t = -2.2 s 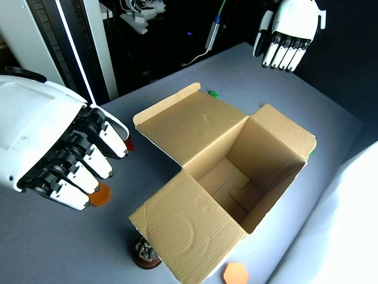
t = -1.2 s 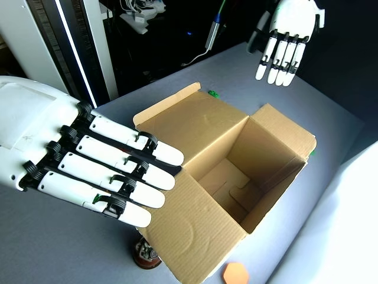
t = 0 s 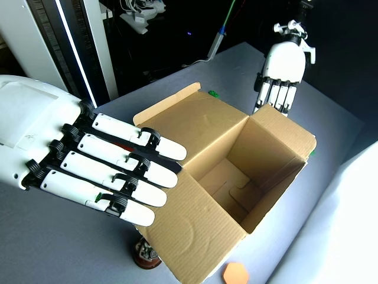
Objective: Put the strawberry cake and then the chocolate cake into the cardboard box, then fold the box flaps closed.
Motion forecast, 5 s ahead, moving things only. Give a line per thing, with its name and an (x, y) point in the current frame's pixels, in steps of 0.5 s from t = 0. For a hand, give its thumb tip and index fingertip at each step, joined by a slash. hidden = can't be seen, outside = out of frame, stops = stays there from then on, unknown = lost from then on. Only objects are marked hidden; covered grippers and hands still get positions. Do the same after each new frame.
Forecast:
strawberry cake: hidden hidden hidden hidden hidden hidden hidden (276, 105) (288, 96) (302, 87) (295, 96)
left robot hand: (178, 169)/(185, 155) (177, 170)/(184, 159) (177, 170)/(184, 159) (177, 170)/(184, 159) (178, 169)/(184, 158) (177, 170)/(183, 159) (177, 170)/(183, 160) (177, 171)/(182, 161) (176, 171)/(181, 163) (168, 179)/(175, 173) (130, 190)/(163, 211)
right robot hand: (257, 90)/(254, 115) (259, 105)/(260, 128) (261, 117)/(266, 137) (263, 122)/(267, 139) (264, 125)/(268, 139) (264, 124)/(266, 135) (265, 115)/(269, 127) (265, 107)/(272, 119) (279, 93)/(283, 109) (293, 82)/(296, 102) (283, 92)/(281, 112)

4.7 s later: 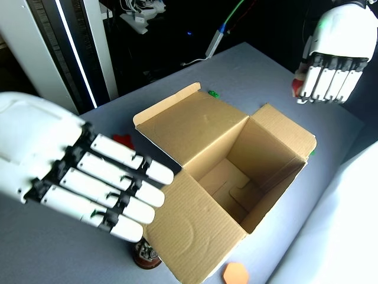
strawberry cake: (306, 86) (287, 102) (276, 119) (267, 135) (262, 147) (227, 180) (213, 187) stops
left robot hand: (163, 183)/(172, 179) (108, 194)/(157, 232) (96, 201)/(152, 252) (96, 206)/(149, 264) (98, 211)/(150, 270) (98, 216)/(151, 276) (101, 220)/(153, 279) (109, 232)/(160, 283) (129, 227)/(172, 273) (135, 226)/(175, 271) (143, 236)/(166, 265)
right robot hand: (297, 80)/(300, 102) (273, 100)/(268, 119) (263, 116)/(253, 135) (255, 131)/(243, 151) (251, 141)/(236, 163) (251, 141)/(228, 178) (262, 129)/(242, 179) (278, 105)/(281, 150) (278, 80)/(298, 123) (256, 69)/(271, 111) (247, 71)/(265, 110)

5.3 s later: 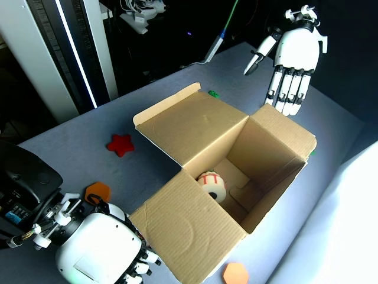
left robot hand: (148, 243)/(159, 261) (133, 266)/(146, 274) (134, 271)/(149, 271) (196, 206)/(216, 204) (229, 172)/(249, 164) (235, 166)/(252, 154) (233, 157)/(266, 155) (220, 154)/(269, 178) (152, 224)/(162, 283) (127, 244)/(138, 283) (134, 212)/(155, 267)
right robot hand: (245, 74)/(265, 110) (241, 76)/(261, 112) (239, 79)/(259, 114) (240, 86)/(263, 115) (243, 91)/(269, 117) (243, 94)/(271, 120) (242, 96)/(271, 121) (245, 95)/(275, 120) (249, 92)/(281, 117) (250, 89)/(279, 123) (242, 95)/(263, 135)

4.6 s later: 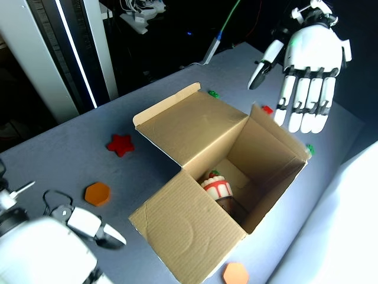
cardboard box: (219, 177) (219, 176) (220, 174) (224, 165) (224, 165) (224, 166) (224, 160) (224, 155) (238, 175) (242, 180) (242, 180)
left robot hand: (125, 244)/(139, 283) (136, 204)/(159, 262) (148, 163)/(180, 241) (165, 141)/(211, 190) (177, 145)/(211, 164) (180, 151)/(213, 172) (163, 156)/(194, 202) (146, 161)/(176, 233) (144, 163)/(175, 237) (145, 161)/(176, 231) (145, 160)/(176, 231)
right robot hand: (250, 89)/(278, 125) (240, 97)/(259, 137) (230, 105)/(241, 150) (252, 101)/(278, 145) (263, 92)/(286, 129) (227, 82)/(236, 119) (218, 81)/(232, 113) (209, 80)/(228, 108) (219, 76)/(231, 113) (240, 102)/(258, 151) (241, 109)/(257, 159)

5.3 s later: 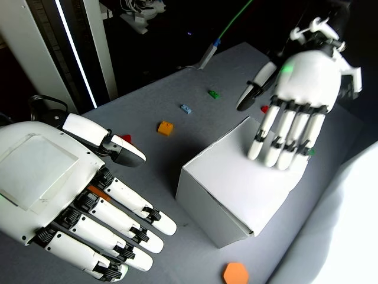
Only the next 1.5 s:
left robot hand: (145, 160)/(175, 231) (143, 151)/(175, 213) (138, 146)/(158, 193) (135, 153)/(135, 186)
right robot hand: (238, 109)/(251, 159) (244, 81)/(262, 124) (227, 64)/(239, 96) (220, 61)/(234, 81)

